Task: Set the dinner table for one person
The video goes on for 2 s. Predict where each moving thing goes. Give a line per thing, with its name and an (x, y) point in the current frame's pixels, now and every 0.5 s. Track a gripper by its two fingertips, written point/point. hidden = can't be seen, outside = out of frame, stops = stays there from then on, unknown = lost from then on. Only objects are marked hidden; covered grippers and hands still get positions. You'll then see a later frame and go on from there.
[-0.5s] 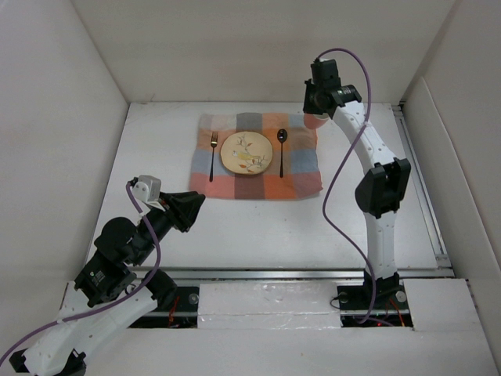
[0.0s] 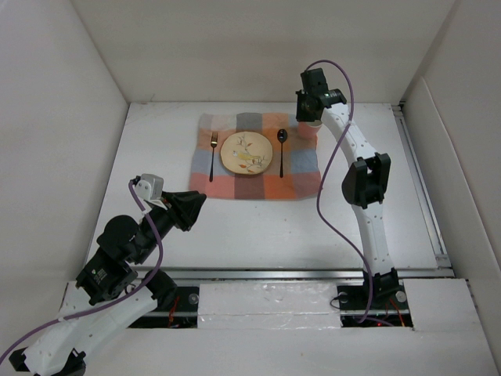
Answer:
robot's left gripper: (199, 191)/(206, 194) (199, 191)/(205, 193) (200, 190)/(206, 192) (198, 189)/(205, 191) (178, 185)/(197, 187)
robot's right gripper: (301, 119)/(302, 119) (298, 123)/(299, 123) (292, 119)/(302, 119) (295, 100)/(315, 102) (342, 127)/(369, 130)

